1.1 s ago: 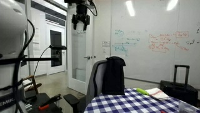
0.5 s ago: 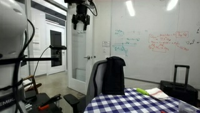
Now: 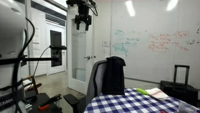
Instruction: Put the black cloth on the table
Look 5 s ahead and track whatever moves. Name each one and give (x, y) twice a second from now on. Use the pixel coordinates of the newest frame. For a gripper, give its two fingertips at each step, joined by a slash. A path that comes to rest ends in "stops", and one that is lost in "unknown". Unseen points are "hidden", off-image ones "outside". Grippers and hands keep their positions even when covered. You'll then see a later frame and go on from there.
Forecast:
black cloth: (114, 76) (114, 76) (114, 76) (114, 76) (114, 76) (114, 76) (114, 76) (114, 76) (114, 76) (114, 76) (115, 72)
gripper: (87, 31)/(79, 30) (102, 37)/(96, 35) (113, 44)/(108, 41) (117, 49)/(114, 47) (114, 54)/(112, 51) (113, 57)/(111, 54) (113, 59)/(111, 56) (113, 61)/(111, 59) (114, 60)/(112, 58) (115, 58)/(114, 57) (115, 57)/(114, 57)

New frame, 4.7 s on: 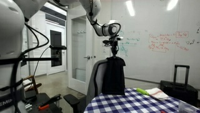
black cloth: (114, 76) (116, 70) (123, 63) (134, 56) (144, 48) (134, 61) (121, 77) (108, 93) (111, 94) (112, 101) (112, 104)
gripper: (115, 58)/(114, 57) (115, 55)/(115, 55) (117, 41)/(117, 41) (123, 30)/(123, 30) (138, 18)/(138, 18) (123, 40)/(123, 40) (112, 60)/(112, 59) (111, 73)/(111, 73) (115, 76)/(115, 76) (112, 73)/(112, 71) (109, 66)/(108, 63)

